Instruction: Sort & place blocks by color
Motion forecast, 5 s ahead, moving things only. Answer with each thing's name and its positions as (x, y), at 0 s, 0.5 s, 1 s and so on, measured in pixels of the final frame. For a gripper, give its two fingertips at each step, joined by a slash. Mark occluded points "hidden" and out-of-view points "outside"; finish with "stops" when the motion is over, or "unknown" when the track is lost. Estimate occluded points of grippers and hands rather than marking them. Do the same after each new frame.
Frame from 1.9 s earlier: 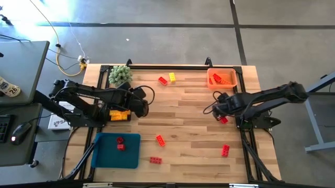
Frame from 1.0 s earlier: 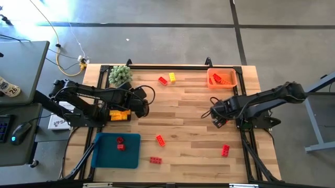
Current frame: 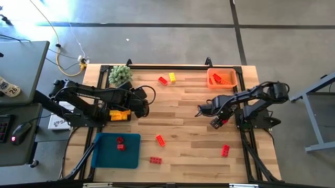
red toy brick: (222, 119) (222, 120) hidden hidden hidden hidden hidden (172, 109) (172, 109) (170, 109) (169, 108)
robot's left gripper: (138, 94)/(142, 99) (139, 94)/(142, 99) (140, 96)/(143, 101) (147, 97)/(150, 103) (157, 99)/(160, 104) (164, 96)/(167, 100) (166, 97)/(168, 103) (168, 104)/(167, 111) (169, 105)/(168, 113) (170, 104)/(169, 114) (169, 102)/(169, 112)
robot's right gripper: (223, 124)/(229, 118) (222, 123)/(227, 119) (219, 122)/(222, 120) (202, 116)/(204, 113) (193, 110)/(193, 106) (184, 106)/(184, 102) (176, 109)/(176, 105) (173, 110)/(174, 106) (171, 114)/(171, 109) (169, 112)/(169, 108) (167, 112)/(167, 108)

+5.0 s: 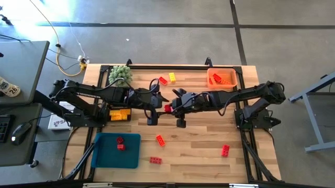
red toy brick: (169, 108) (168, 108) (166, 108) hidden hidden hidden hidden hidden hidden hidden (109, 143)
robot's left gripper: (169, 102)/(169, 112) (169, 104)/(169, 110) (168, 105)/(168, 109) (158, 110)/(157, 114) (142, 125)/(142, 129) (129, 138)/(128, 143) (119, 142)/(118, 146) (117, 142)/(116, 148) (118, 139)/(117, 148) (121, 133)/(120, 141) (127, 113)/(128, 122)
robot's right gripper: (167, 112)/(167, 108) (167, 111)/(167, 107) (167, 112)/(168, 105) (169, 109)/(170, 101) (169, 109)/(171, 101) (168, 109)/(171, 101) (168, 109)/(171, 102) (168, 108)/(171, 100) (169, 100)/(172, 93) (167, 83)/(171, 77) (169, 64)/(174, 59)

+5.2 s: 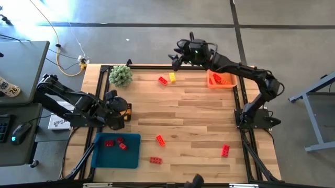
yellow toy brick: (172, 77) (172, 77) (172, 77) (172, 77) (172, 77) (172, 77) (175, 79) (170, 86) (165, 93) (160, 101) (153, 103)
robot's left gripper: (127, 106)/(129, 114) (127, 100)/(130, 108) (127, 100)/(129, 108) (127, 100)/(129, 109) (127, 100)/(130, 108) (127, 100)/(130, 108) (127, 100)/(130, 108) (127, 101)/(131, 108) (126, 99)/(132, 104) (137, 102)/(141, 105) (142, 103)/(145, 106)
robot's right gripper: (169, 56)/(174, 51) (168, 58)/(173, 54) (169, 66)/(174, 64) (170, 75)/(175, 73) (170, 80)/(175, 78) (171, 81)/(173, 80) (173, 83)/(176, 81) (171, 86)/(173, 84) (168, 96)/(170, 93) (162, 103)/(162, 100) (156, 108)/(156, 104)

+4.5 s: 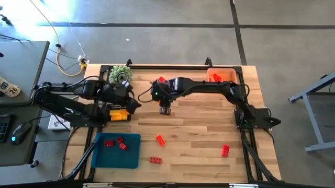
yellow toy brick: (160, 101) (153, 103) (147, 104) (145, 102) (144, 101) (141, 103) (128, 109) hidden hidden hidden hidden
robot's left gripper: (137, 102)/(141, 105) (142, 103)/(145, 106) (144, 101)/(147, 104) (144, 100)/(147, 104) (145, 101)/(146, 103) (140, 103)/(140, 105) (126, 109)/(127, 111) (117, 110)/(118, 112) (114, 110)/(115, 113) (113, 109)/(116, 113) (115, 110)/(118, 116)
robot's right gripper: (162, 103)/(162, 100) (156, 108)/(156, 104) (152, 108)/(152, 104) (148, 107)/(148, 102) (148, 105)/(149, 100) (151, 105)/(152, 98) (155, 106)/(155, 99) (156, 103)/(158, 97) (162, 100)/(163, 94) (177, 92)/(179, 86) (182, 89)/(186, 83)

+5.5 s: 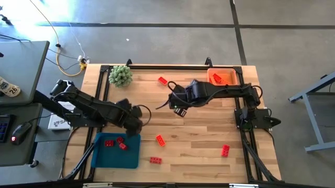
red toy brick: (155, 160) (155, 160) (155, 160) (155, 160) (155, 160) (155, 160) (156, 159) (154, 154) (141, 148) (125, 146) (118, 151)
robot's left gripper: (131, 114)/(134, 120) (145, 137)/(145, 145) (148, 148)/(147, 156) (148, 154)/(147, 162) (152, 156)/(151, 165) (154, 156)/(152, 166) (156, 156)/(155, 163) (154, 151)/(154, 155) (140, 145)/(140, 149) (122, 144)/(121, 149) (113, 150)/(113, 156)
robot's right gripper: (182, 99)/(186, 94) (182, 103)/(186, 98) (181, 104)/(186, 99) (181, 104)/(185, 99) (180, 105)/(185, 99) (180, 107)/(184, 101) (180, 107)/(184, 101) (180, 101)/(184, 96) (176, 101)/(180, 96) (167, 106)/(171, 101) (160, 115)/(164, 107)

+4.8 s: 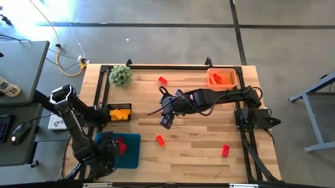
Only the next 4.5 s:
red toy brick: (118, 148) (118, 155) (118, 156) (118, 156) (118, 156) (118, 156) (118, 156) (118, 156) (118, 156) hidden
robot's left gripper: (116, 149)/(116, 154) (111, 148)/(112, 156) (111, 147)/(112, 156) (111, 147)/(112, 156) (111, 147)/(112, 155) (112, 147)/(113, 155) (112, 147)/(113, 155) (113, 147)/(114, 155) (115, 145)/(117, 153) (125, 135)/(126, 143)
robot's right gripper: (161, 112)/(165, 106) (160, 118)/(164, 110) (159, 127)/(163, 120) (159, 133)/(164, 127) (159, 137)/(165, 130) (158, 141)/(163, 135) (157, 143)/(163, 137) (159, 145)/(164, 139) (161, 143)/(163, 140) (159, 134)/(161, 130)

